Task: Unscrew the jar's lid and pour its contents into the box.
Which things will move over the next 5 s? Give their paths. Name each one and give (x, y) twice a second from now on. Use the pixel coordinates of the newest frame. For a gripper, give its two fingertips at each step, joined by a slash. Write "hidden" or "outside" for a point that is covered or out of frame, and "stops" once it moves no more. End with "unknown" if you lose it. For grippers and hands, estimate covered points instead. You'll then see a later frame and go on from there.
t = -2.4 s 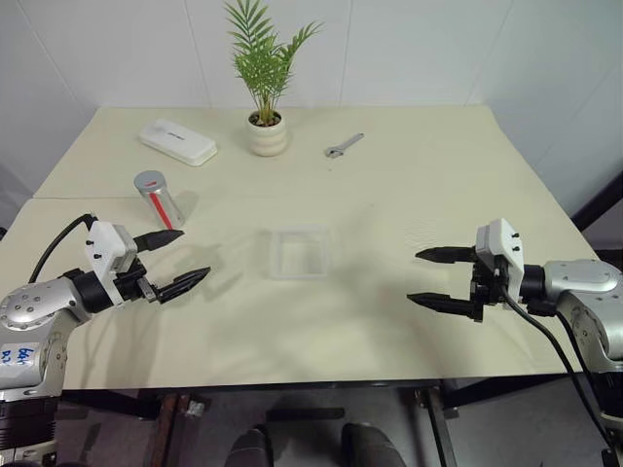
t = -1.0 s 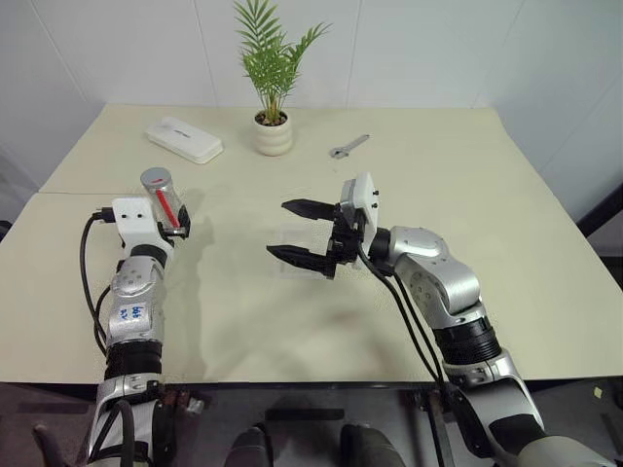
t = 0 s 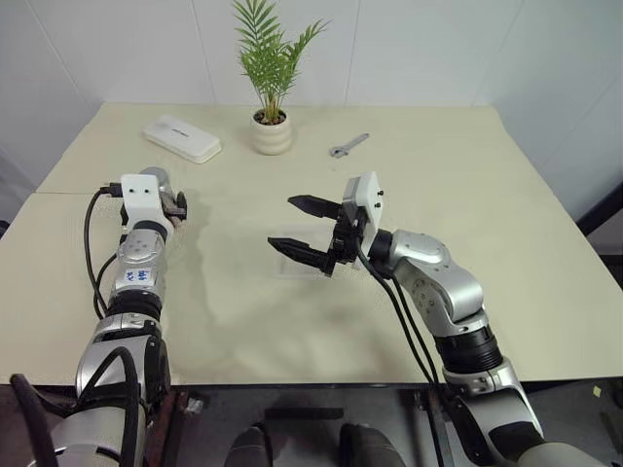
silver jar with red stripe: (163, 197) (186, 201) (235, 220) (254, 236) (257, 239) (270, 249) (263, 249) (257, 243) stops
grey lid with red mark: (154, 177) (178, 180) (228, 197) (248, 214) (251, 216) (265, 225) (256, 224) (250, 218) (254, 220) (251, 218) (250, 217)
left gripper: (139, 192)/(181, 192) (176, 190)/(202, 197) (234, 203)/(252, 222) (254, 221)/(270, 244) (257, 220)/(274, 243) (274, 230)/(288, 259) (268, 229)/(282, 257) (261, 223)/(275, 250) stops
right gripper: (287, 199)/(267, 239) (295, 192)/(273, 230) (284, 179)/(259, 218) (256, 194)/(229, 226) (252, 198)/(231, 225) (253, 208)/(253, 243) (260, 188)/(259, 233) (237, 188)/(228, 236) (230, 187)/(208, 231) (295, 168)/(283, 209) (256, 180)/(246, 229)

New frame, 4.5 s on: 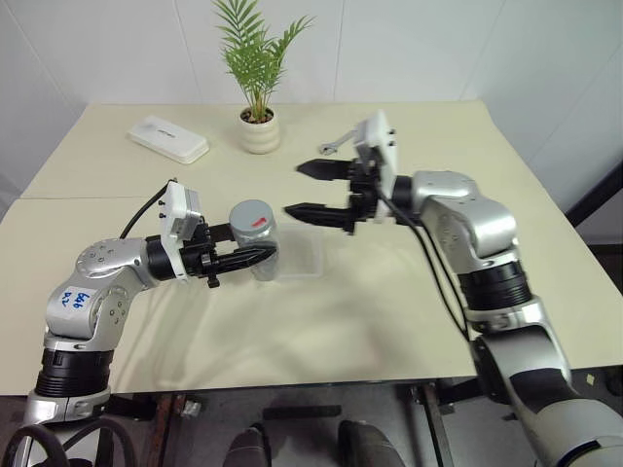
right gripper: (295, 168)/(283, 209) (256, 180)/(246, 229) (236, 183)/(221, 233) (248, 177)/(228, 224) (302, 164)/(290, 207) (257, 179)/(248, 230) (233, 186)/(225, 241) (242, 185)/(235, 237) (252, 185)/(245, 233) (272, 178)/(264, 224) (261, 178)/(257, 227)

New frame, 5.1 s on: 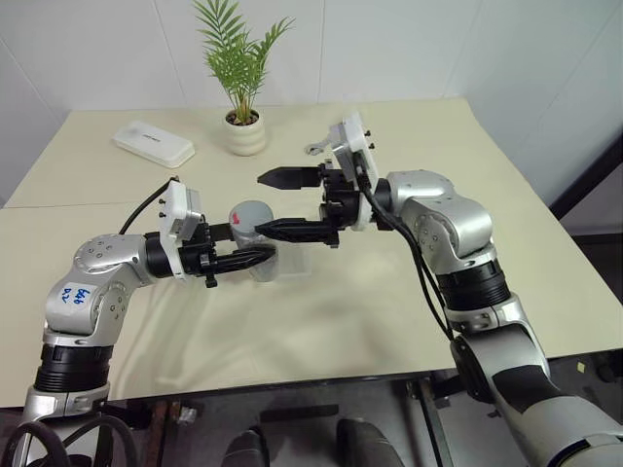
silver jar with red stripe: (256, 244) (257, 245) (256, 246) (245, 240) (237, 213) (237, 203) (264, 176) (269, 183) (232, 163) (157, 204) (97, 236)
grey lid with red mark: (251, 218) (252, 219) (258, 169) (396, 231) (397, 251) (405, 252) (401, 252) (401, 252) (401, 252) (398, 251) (396, 251)
small brown pellet: hidden hidden hidden hidden hidden hidden hidden (294, 261) (306, 272) stops
left gripper: (262, 225)/(276, 250) (263, 225)/(276, 251) (262, 227)/(276, 253) (249, 224)/(265, 246) (240, 198)/(259, 218) (232, 189)/(252, 212) (272, 186)/(280, 166) (276, 187)/(289, 183) (240, 169)/(240, 146) (152, 204)/(169, 191) (72, 239)/(119, 237)
right gripper: (257, 179)/(254, 229) (238, 194)/(235, 238) (238, 149)/(233, 180) (395, 216)/(377, 233) (406, 214)/(380, 237) (353, 228)/(337, 270) (359, 232)/(340, 270) (356, 227)/(334, 263) (355, 230)/(334, 267) (356, 224)/(337, 263) (356, 219)/(339, 260)

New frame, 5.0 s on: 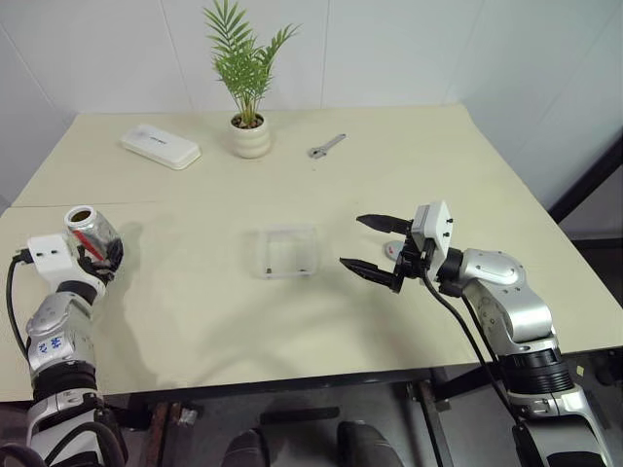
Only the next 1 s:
silver jar with red stripe: (97, 236) (93, 237) (84, 242)
left gripper: (72, 239)/(119, 237) (41, 281)/(112, 278) (164, 247)/(191, 291)
right gripper: (356, 219)/(339, 260) (355, 227)/(339, 270) (372, 231)/(364, 277)

